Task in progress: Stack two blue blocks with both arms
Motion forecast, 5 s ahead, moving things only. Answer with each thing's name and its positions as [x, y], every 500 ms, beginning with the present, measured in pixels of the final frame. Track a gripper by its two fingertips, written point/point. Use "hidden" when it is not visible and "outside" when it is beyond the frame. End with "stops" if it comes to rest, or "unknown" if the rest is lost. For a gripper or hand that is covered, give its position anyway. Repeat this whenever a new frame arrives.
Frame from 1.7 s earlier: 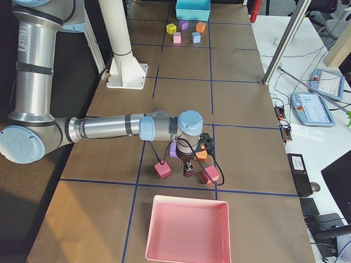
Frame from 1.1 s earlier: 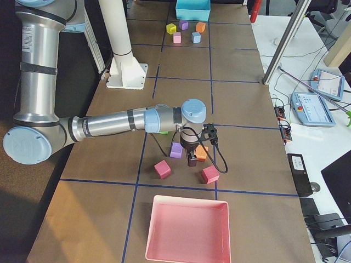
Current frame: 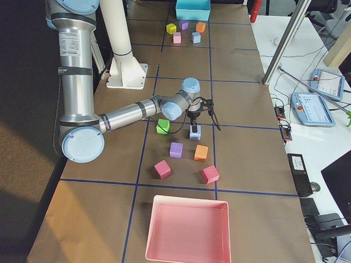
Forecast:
light blue block: [195, 132] [195, 132] [195, 131] [199, 107] [201, 85] [200, 81] [198, 78] [198, 76] hidden hidden [198, 76]
left gripper: [195, 133]/[194, 127] [195, 135]/[195, 129] [195, 135]/[195, 129] [199, 110]/[199, 105] [201, 88]/[201, 83] [201, 83]/[201, 78] [200, 78]/[200, 74] [208, 77]/[207, 73] [219, 102]/[222, 99] [213, 139]/[214, 136] [200, 169]/[195, 167]

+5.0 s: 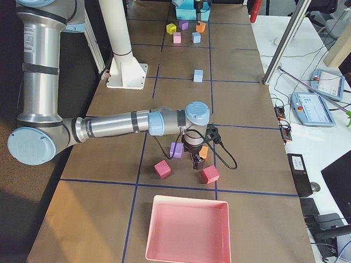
light blue block: [196, 37] [196, 37] [196, 37] [197, 39] [197, 49] [198, 58] [199, 66] stops
right gripper: [199, 25]/[199, 22] [198, 33]/[198, 30] [197, 38]/[197, 35] [196, 42]/[197, 38] [197, 51]/[197, 47] [197, 60]/[198, 57] [197, 68]/[198, 64] [197, 70]/[198, 65] [202, 57]/[205, 52] [207, 43]/[211, 39] [211, 34]/[216, 29]

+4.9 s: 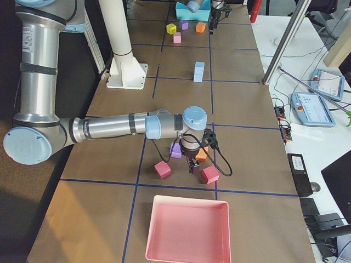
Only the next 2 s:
left gripper: [197, 172]/[191, 173] [196, 173]/[191, 173] [195, 174]/[190, 173] [191, 177]/[187, 175] [186, 183]/[184, 179]

